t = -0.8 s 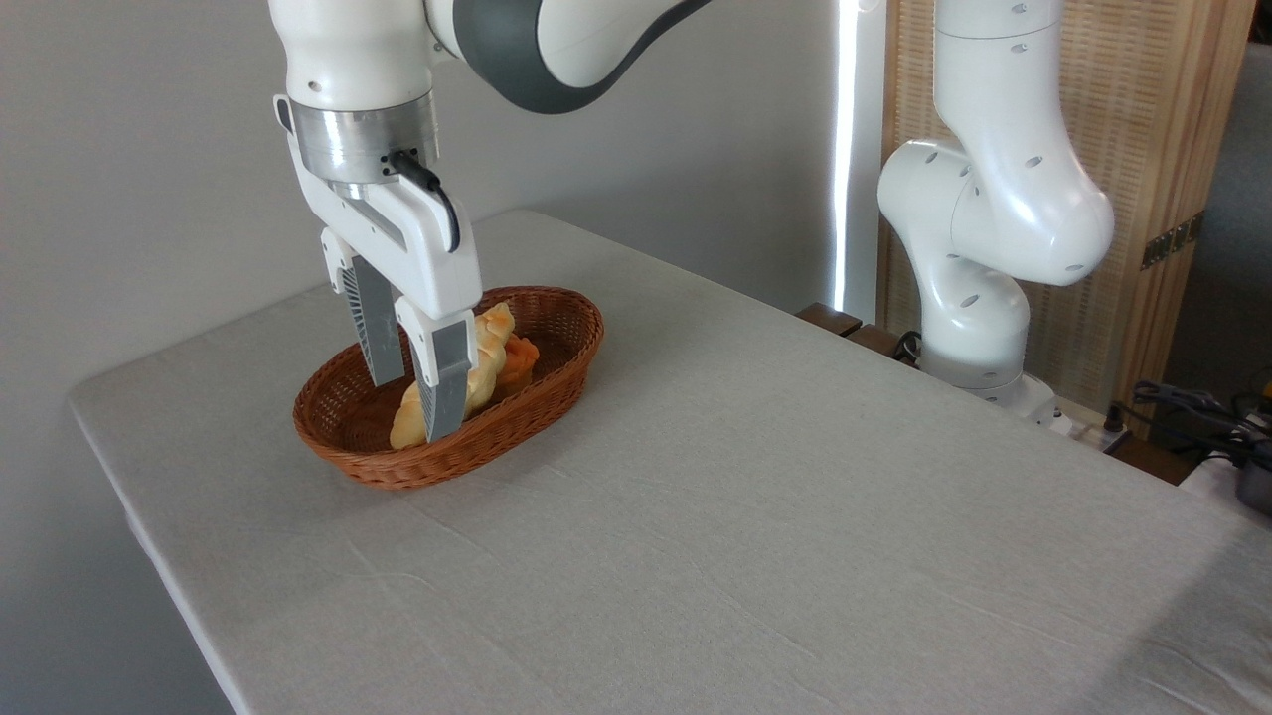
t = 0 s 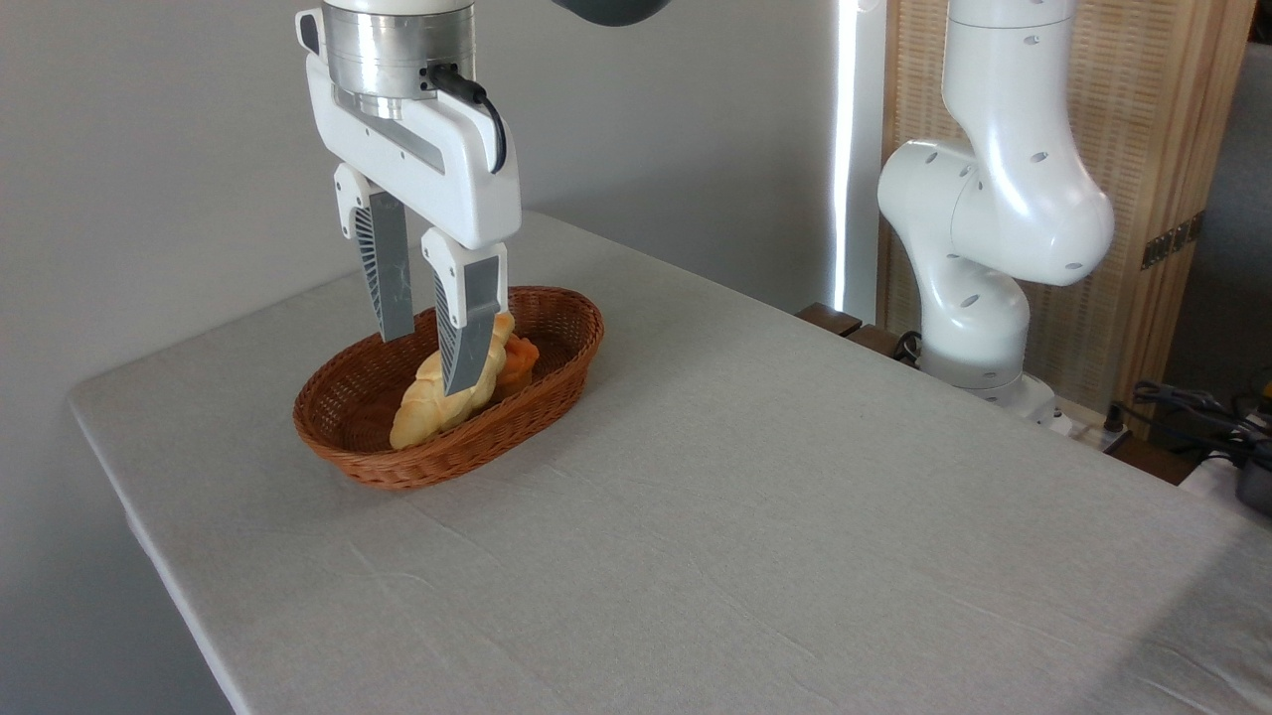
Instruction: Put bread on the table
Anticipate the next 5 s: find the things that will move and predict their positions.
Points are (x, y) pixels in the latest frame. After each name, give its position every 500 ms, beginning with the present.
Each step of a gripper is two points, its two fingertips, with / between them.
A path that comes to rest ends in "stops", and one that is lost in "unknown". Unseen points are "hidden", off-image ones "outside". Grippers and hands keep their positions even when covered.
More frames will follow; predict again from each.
braided bread loaf: (451, 377) (451, 377) (451, 377) (451, 377) (451, 377) (451, 377) (450, 376) (465, 394) (485, 418) (521, 457) (531, 479)
robot gripper: (397, 336)/(459, 391) (407, 330)/(466, 385) (419, 322)/(472, 375) (427, 323)/(478, 372) (428, 343)/(486, 385) (431, 365)/(485, 406) (436, 367)/(479, 403) (451, 381)/(490, 415) (469, 399)/(507, 433) (505, 437)/(543, 469) (515, 459)/(560, 498)

